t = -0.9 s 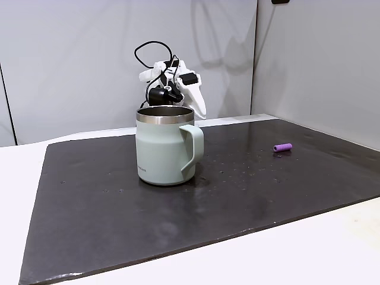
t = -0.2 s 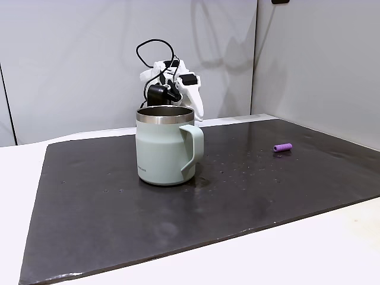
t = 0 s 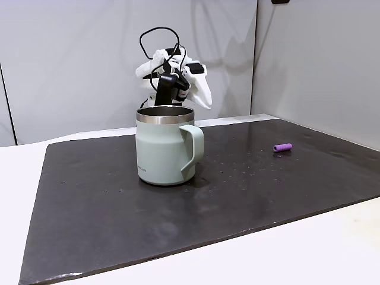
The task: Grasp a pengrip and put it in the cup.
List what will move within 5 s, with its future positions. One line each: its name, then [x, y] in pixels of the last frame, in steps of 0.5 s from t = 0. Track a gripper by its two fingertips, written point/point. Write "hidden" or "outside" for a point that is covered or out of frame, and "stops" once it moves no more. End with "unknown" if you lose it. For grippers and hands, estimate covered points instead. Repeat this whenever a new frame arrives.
purple pen grip: [283, 147] [283, 147] [283, 147] [283, 147] [283, 147] [283, 147] [281, 145] [286, 109] [270, 78] [225, 67] [166, 58]
white robot gripper: [210, 109]/[207, 108] [223, 75]/[219, 74] [259, 64]/[246, 74] [280, 96]/[264, 100] [293, 126]/[276, 126] [295, 146]/[279, 143] [286, 148]/[277, 145] [289, 110]/[283, 109] [272, 79]/[267, 78] [226, 68]/[224, 66] [166, 59]/[166, 56]

